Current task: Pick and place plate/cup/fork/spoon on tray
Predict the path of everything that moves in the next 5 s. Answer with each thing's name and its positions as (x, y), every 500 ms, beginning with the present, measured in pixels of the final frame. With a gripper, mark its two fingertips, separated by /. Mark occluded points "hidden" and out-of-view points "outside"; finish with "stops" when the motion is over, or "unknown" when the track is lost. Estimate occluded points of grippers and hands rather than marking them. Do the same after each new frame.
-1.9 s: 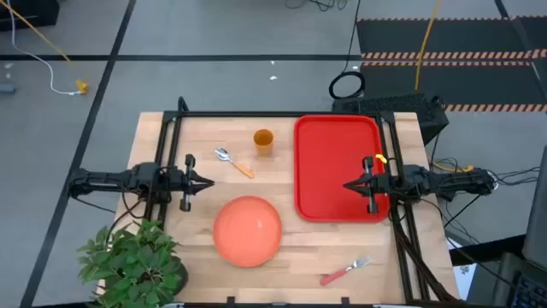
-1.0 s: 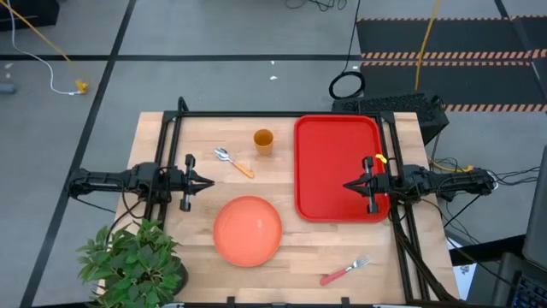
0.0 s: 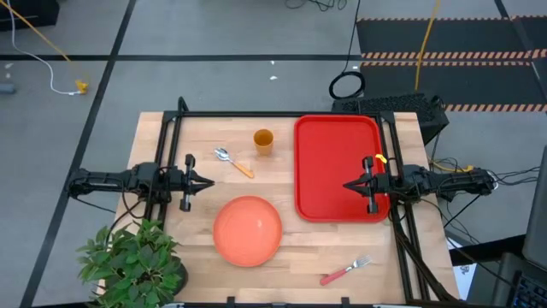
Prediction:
robot's left gripper: (215, 184)/(214, 186) (215, 184)/(214, 186) (214, 184)/(214, 185) (214, 182)/(213, 184) (211, 172)/(211, 174) (216, 168)/(216, 169) (250, 177)/(250, 179) (259, 174)/(259, 175) (255, 169)/(255, 171) (245, 170)/(245, 171) (249, 169)/(249, 170)
robot's right gripper: (344, 187)/(344, 187) (349, 181)/(349, 181) (358, 162)/(358, 162) (333, 144)/(333, 144) (316, 147)/(316, 147) (298, 159)/(298, 159) (302, 171)/(302, 171) (298, 163)/(298, 163) (280, 144)/(280, 144) (266, 139)/(267, 136) (264, 147)/(264, 140)

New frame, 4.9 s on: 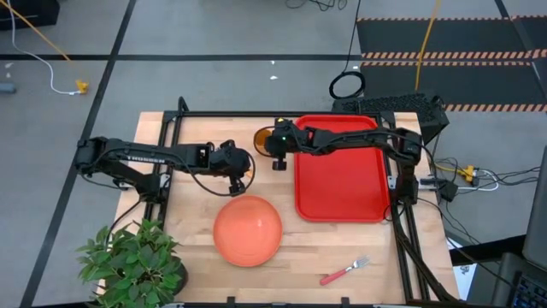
orange cup: (263, 142) (266, 141) (269, 140) (282, 127) (296, 114) (301, 116) (306, 118) stops
robot's right gripper: (264, 147)/(265, 140) (266, 147)/(266, 142) (269, 146)/(269, 146) (277, 133)/(277, 133) (293, 117)/(293, 117) (301, 116)/(301, 116) (301, 120)/(301, 120) stops

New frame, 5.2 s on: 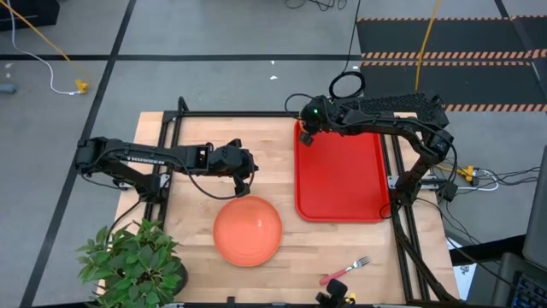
salmon round plate: (247, 231) (247, 231) (247, 231) (247, 231) (247, 231) (247, 231) (248, 229) (250, 225) (253, 223) (270, 191) (279, 173)
robot's left gripper: (258, 168)/(258, 169) (263, 167)/(263, 169) (268, 192)/(268, 194) (260, 242)/(259, 244) (250, 259)/(249, 261) (240, 273)/(234, 282) (238, 263)/(233, 273) (234, 251)/(232, 255) (234, 252)/(234, 252) (250, 223)/(250, 224) (272, 186)/(271, 186)
robot's right gripper: (301, 122)/(303, 118) (301, 120)/(306, 113) (318, 145)/(323, 137) (314, 183)/(317, 175) (306, 204)/(308, 195) (304, 217)/(306, 207) (302, 219)/(303, 209) (303, 221)/(304, 211) (306, 224)/(307, 213) (315, 215)/(316, 202) (307, 196)/(309, 184)

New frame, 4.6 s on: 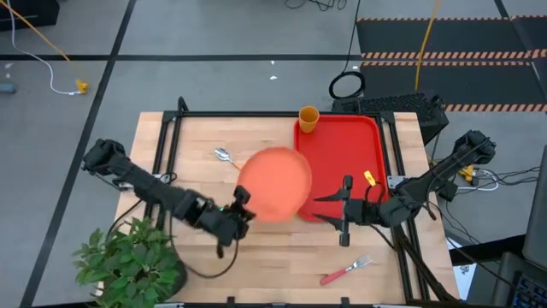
salmon round plate: (274, 184) (280, 170) (285, 156) (289, 147) (288, 148) (291, 150) (295, 150) (306, 150) (322, 153) (329, 157) (331, 157)
robot's left gripper: (256, 215)/(256, 215) (274, 183)/(273, 184) (278, 183)/(278, 184) (276, 178)/(276, 179) (277, 181)/(277, 182) (280, 182)/(280, 182) (283, 177)/(283, 181) (285, 171)/(285, 181) (285, 169)/(285, 179) stops
robot's right gripper: (313, 212)/(314, 199) (306, 196)/(308, 184) (302, 196)/(301, 185) (295, 190)/(295, 179) (295, 183)/(295, 175) (299, 182)/(299, 179) (301, 182)/(301, 182) (308, 181)/(308, 181) (318, 182)/(318, 182) (323, 183)/(323, 183) (328, 181)/(328, 180)

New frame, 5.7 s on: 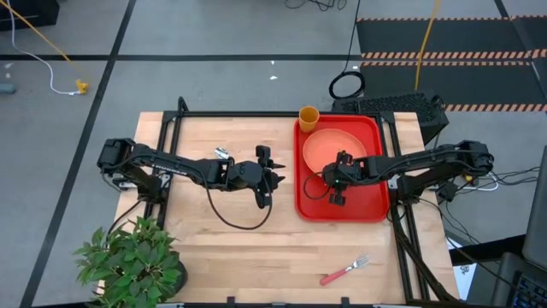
fork with pink handle: (345, 271) (345, 271) (345, 271) (345, 271) (345, 271) (345, 271) (345, 270) (339, 270) (333, 244) (328, 208) (324, 206)
robot's left gripper: (285, 166)/(285, 177) (285, 167)/(284, 177) (282, 171)/(282, 181) (283, 178)/(282, 189) (287, 174)/(286, 184) (287, 177)/(286, 188) (285, 180)/(285, 190) (286, 179)/(286, 190) (290, 177)/(290, 188) (298, 185)/(298, 197) (317, 199)/(316, 222)
robot's right gripper: (327, 180)/(327, 179) (327, 181)/(328, 177) (327, 177)/(328, 172) (332, 217)/(332, 211) (341, 261)/(340, 255) (347, 277)/(345, 271) (349, 273)/(346, 265) (347, 269)/(347, 268) (333, 243)/(333, 243) (330, 203)/(330, 203) (323, 202)/(324, 202)

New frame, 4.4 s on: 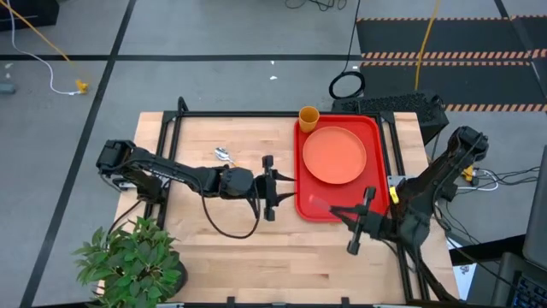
fork with pink handle: (329, 208) (325, 206) (321, 205) (317, 205) (312, 207) (299, 195) (283, 193) (275, 204) stops
robot's left gripper: (297, 182)/(297, 193) (310, 196)/(309, 218) (328, 198)/(330, 217) (330, 199)/(332, 212) (328, 201)/(328, 201) (294, 184)/(294, 185) (266, 185)/(266, 186) (258, 199)/(258, 199) stops
robot's right gripper: (331, 208)/(332, 208) (323, 204)/(323, 204) (323, 202)/(323, 202) (317, 202)/(317, 202) (325, 206)/(325, 204) (334, 205)/(342, 193) (302, 239)/(303, 222) (294, 214)/(295, 200) (285, 216)/(285, 206) (286, 208)/(286, 205) (289, 208)/(289, 203)

